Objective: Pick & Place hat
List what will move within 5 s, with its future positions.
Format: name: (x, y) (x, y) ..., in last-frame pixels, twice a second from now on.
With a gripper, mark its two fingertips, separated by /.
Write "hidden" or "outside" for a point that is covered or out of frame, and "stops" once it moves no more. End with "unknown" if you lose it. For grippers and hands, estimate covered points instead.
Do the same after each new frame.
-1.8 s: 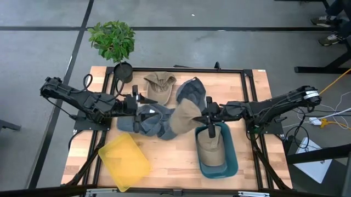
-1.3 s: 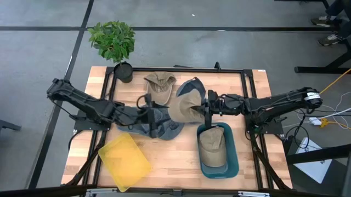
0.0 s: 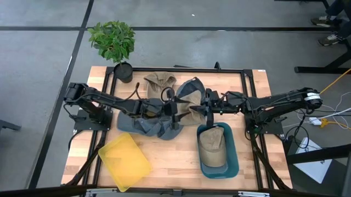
tan baseball cap: (188, 108) (187, 106) (185, 106) (184, 108) (181, 95) (180, 85) (179, 79) (185, 82) (184, 85) (185, 80) (184, 75)
robot's left gripper: (189, 102)/(191, 112) (190, 107)/(190, 108) (182, 98)/(182, 98) (183, 104)/(183, 104) (177, 93)/(177, 93) (178, 76)/(178, 76) (174, 73)/(174, 73) (180, 78)/(180, 78) (185, 87)/(185, 87) (180, 76)/(181, 76) (183, 76)/(183, 76)
robot's right gripper: (190, 107)/(190, 106) (190, 108)/(190, 106) (191, 104)/(191, 102) (192, 107)/(193, 104) (192, 109)/(193, 100) (190, 105)/(193, 96) (190, 107)/(193, 98) (189, 108)/(191, 99) (191, 94)/(196, 86) (193, 90)/(199, 83) (176, 91)/(182, 83)

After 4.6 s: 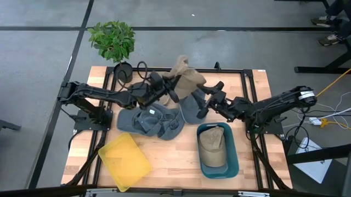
tan baseball cap: (186, 78) (183, 74) (181, 71) (182, 72) (182, 72) (183, 78) (185, 91) (189, 104) (198, 118) (208, 132) (216, 143)
robot's left gripper: (180, 74)/(180, 74) (183, 76)/(183, 76) (184, 79)/(184, 79) (184, 79)/(184, 79) (184, 78)/(184, 78) (182, 79)/(184, 83) (172, 80)/(176, 87) (169, 89)/(171, 97) (168, 99)/(170, 106) (166, 108)/(168, 116) (166, 111)/(167, 119)
robot's right gripper: (192, 92)/(197, 85) (174, 88)/(181, 81) (174, 85)/(182, 78) (177, 84)/(182, 79) (180, 81)/(181, 81) (180, 84)/(181, 84) (184, 94)/(184, 94) (195, 104)/(195, 104) (205, 118)/(205, 118) (213, 135)/(213, 135) (222, 144)/(222, 144)

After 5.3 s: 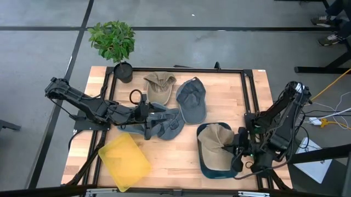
tan baseball cap: (217, 146) (216, 148) (215, 151) stops
robot's left gripper: (166, 111)/(167, 119) (166, 111)/(167, 119) (166, 111)/(167, 119) (166, 111)/(167, 119) (166, 111)/(167, 119) (166, 111)/(167, 119) (166, 111)/(167, 119) (165, 111)/(167, 119) (162, 118)/(162, 125) (155, 125)/(154, 132) (153, 125)/(153, 132)
robot's right gripper: (221, 147)/(221, 147) (222, 151)/(222, 151) (221, 158)/(221, 157) (219, 159)/(220, 153) (217, 158)/(217, 149) (211, 155)/(211, 153) (211, 146)/(211, 145) (209, 147)/(209, 146) (204, 146)/(204, 144) (198, 142)/(198, 141) (197, 145)/(197, 138)

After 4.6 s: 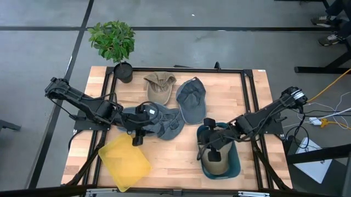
blue baseball cap: (141, 120) (141, 120) (142, 120) (144, 120) (147, 119) (150, 119) (156, 106) (161, 93) (163, 80) (159, 81) (161, 83)
robot's left gripper: (154, 125)/(154, 132) (153, 125)/(153, 132) (150, 133)/(149, 139) (145, 131)/(145, 138) (144, 134)/(144, 134) (145, 123)/(145, 123) (143, 96)/(143, 96) (151, 84)/(151, 84) (162, 80)/(162, 80) (162, 81)/(162, 81) (156, 85)/(159, 89)
robot's right gripper: (198, 144)/(198, 142) (197, 146)/(196, 137) (196, 144)/(196, 134) (195, 145)/(195, 135) (195, 146)/(194, 136) (195, 146)/(195, 136) (188, 140)/(188, 130) (174, 131)/(175, 119) (171, 111)/(176, 100) (179, 94)/(182, 91) (182, 94)/(182, 93)

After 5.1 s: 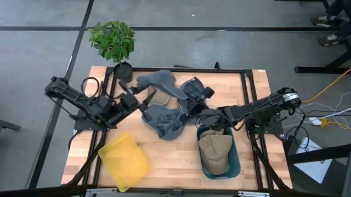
blue baseball cap: (162, 83) (163, 89) (164, 95) (165, 103) (169, 118) (175, 123) (177, 118) stops
robot's left gripper: (152, 84)/(157, 90) (145, 87)/(152, 96) (140, 87)/(148, 96) (137, 99)/(144, 108) (161, 119)/(161, 129) (152, 122)/(151, 132) (162, 121)/(162, 131) (163, 115)/(165, 124) (152, 123)/(153, 134) (157, 114)/(160, 124) (162, 111)/(165, 120)
robot's right gripper: (184, 93)/(184, 92) (177, 113)/(177, 112) (185, 99)/(185, 98) (188, 103)/(188, 102) (191, 112)/(191, 111) (201, 115)/(201, 114) (198, 110)/(198, 109) (195, 113)/(195, 112) stops

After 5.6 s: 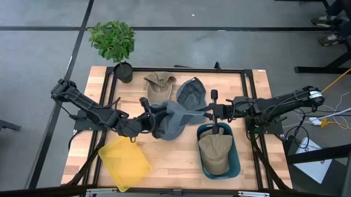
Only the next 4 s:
blue baseball cap: (175, 115) (175, 114) (169, 114) (155, 103) (158, 111) (165, 117) (166, 120) (166, 121) (166, 113)
robot's left gripper: (167, 108)/(168, 112) (160, 102)/(160, 103) (152, 98)/(152, 98) (152, 88)/(152, 89) (156, 97)/(156, 97) (166, 109)/(166, 109) (168, 111)/(168, 111) (167, 109)/(168, 109) (163, 103)/(164, 107)
robot's right gripper: (195, 113)/(195, 112) (194, 113)/(194, 112) (195, 113)/(194, 112) (189, 117)/(189, 115) (188, 126)/(187, 116) (185, 121)/(184, 108) (171, 123)/(170, 110) (168, 124)/(167, 118) (168, 116)/(168, 116)

